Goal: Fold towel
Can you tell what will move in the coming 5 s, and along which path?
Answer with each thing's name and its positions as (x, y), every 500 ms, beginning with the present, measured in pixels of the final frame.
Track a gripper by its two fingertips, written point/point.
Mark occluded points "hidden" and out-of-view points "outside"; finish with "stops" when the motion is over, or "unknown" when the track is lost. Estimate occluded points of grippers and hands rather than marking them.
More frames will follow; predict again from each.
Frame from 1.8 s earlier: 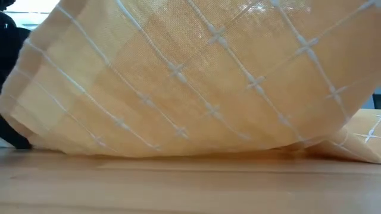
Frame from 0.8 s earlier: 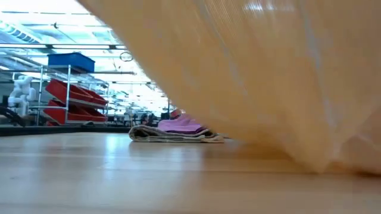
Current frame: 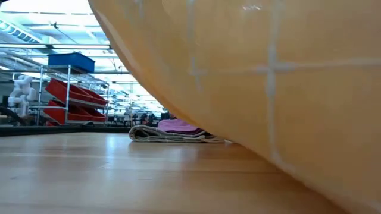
yellow checked towel: (262, 86) (253, 92) (245, 98) (231, 99) (223, 102) (206, 111) (200, 125) (191, 128) (188, 128) stops
robot's left gripper: outside outside outside outside (143, 19)/(143, 19) (137, 22)/(137, 22) (125, 32)/(125, 32) stops
robot's right gripper: outside outside outside outside outside outside outside (270, 29)/(254, 29) (295, 105)/(279, 90) (301, 95)/(291, 88) (305, 112)/(300, 113)

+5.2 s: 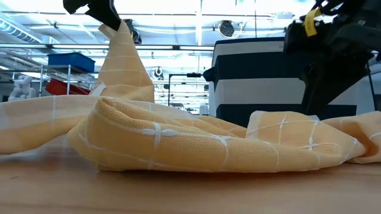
yellow checked towel: (188, 128) (188, 128) (190, 126) (204, 126) (218, 126) (223, 130) (217, 132) (217, 132) (215, 131) (217, 131) (223, 131)
robot's left gripper: (124, 33)/(124, 33) (124, 33)/(124, 33) (125, 33)/(125, 33) (124, 39)/(124, 39) (122, 45)/(122, 45) (120, 52)/(120, 52) (119, 52)/(119, 52) (114, 45)/(114, 45) (108, 39)/(108, 39) stops
robot's right gripper: (306, 120)/(300, 121) (306, 130)/(300, 132) (293, 109)/(293, 109) outside outside outside (299, 58)/(298, 59) (263, 125)/(266, 123) (267, 137)/(271, 135) (283, 147)/(286, 143) (303, 138)/(304, 135)

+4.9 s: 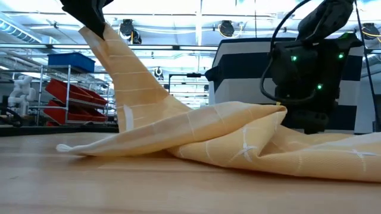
yellow checked towel: (223, 131) (223, 131) (223, 131) (223, 131) (223, 131) (215, 118) (205, 101) (225, 121) (239, 140) (230, 140) (198, 142)
robot's left gripper: (108, 39)/(108, 39) (106, 40)/(106, 40) (106, 40)/(106, 40) (106, 40)/(106, 40) (106, 40)/(106, 40) (108, 40)/(108, 40) (113, 25)/(113, 25) outside outside outside outside
robot's right gripper: (308, 142)/(309, 139) (247, 99)/(248, 97) (159, 107)/(160, 107) (78, 161)/(87, 145) (99, 175)/(103, 164) (17, 106)/(17, 106) outside stops

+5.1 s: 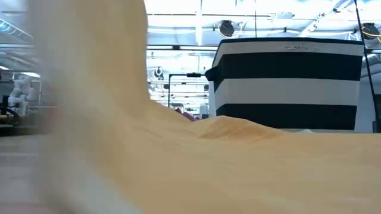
yellow checked towel: (185, 143) (176, 136) (178, 139) (188, 146) (192, 152) (195, 156) (196, 157) stops
robot's left gripper: outside outside (118, 28)/(118, 28) (110, 34)/(110, 34) (114, 36)/(114, 36) (116, 37)/(116, 37) (121, 44)/(121, 44) (122, 46)/(122, 46) stops
robot's right gripper: outside outside outside outside (31, 41)/(43, 46) (58, 109)/(67, 110) (60, 133)/(69, 130) (59, 143)/(68, 139) (66, 156)/(68, 155) (60, 124)/(62, 124) (61, 133)/(66, 131)

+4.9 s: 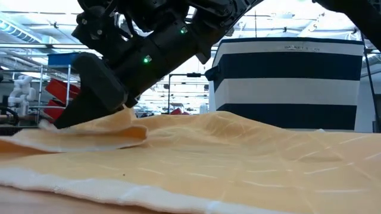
yellow checked towel: (196, 159) (196, 160) (196, 160) (196, 160) (193, 157) (172, 143) (157, 134) (157, 132) (161, 127) (170, 126) (185, 130)
robot's left gripper: (123, 47)/(123, 47) (123, 47)/(123, 47) (123, 47)/(123, 47) (124, 46)/(124, 46) (124, 46)/(124, 46) (123, 44)/(123, 44) (124, 39)/(124, 39) (154, 22)/(154, 22) (197, 24)/(197, 24) (222, 30)/(222, 30) (237, 47)/(237, 47)
robot's right gripper: (61, 132)/(66, 130) (58, 133)/(62, 132) (56, 141)/(64, 138) (59, 141)/(62, 139) (56, 131)/(56, 131) outside outside outside outside outside outside

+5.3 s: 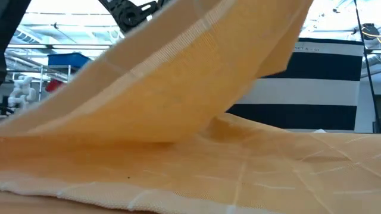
yellow checked towel: (193, 134) (208, 146) (211, 153) (211, 154) (211, 155) stops
robot's left gripper: (247, 57)/(247, 57) (253, 78)/(253, 78) (252, 81)/(253, 82) (252, 87)/(255, 91) (252, 77)/(257, 81) (234, 97)/(234, 103) (212, 118)/(209, 125) (212, 113)/(209, 122) (209, 115)/(206, 124) (208, 109)/(205, 118) (203, 69)/(183, 66)
robot's right gripper: outside outside outside outside outside outside (367, 104)/(378, 100) (275, 98)/(290, 91) (260, 131)/(270, 118) (324, 123)/(332, 108) outside

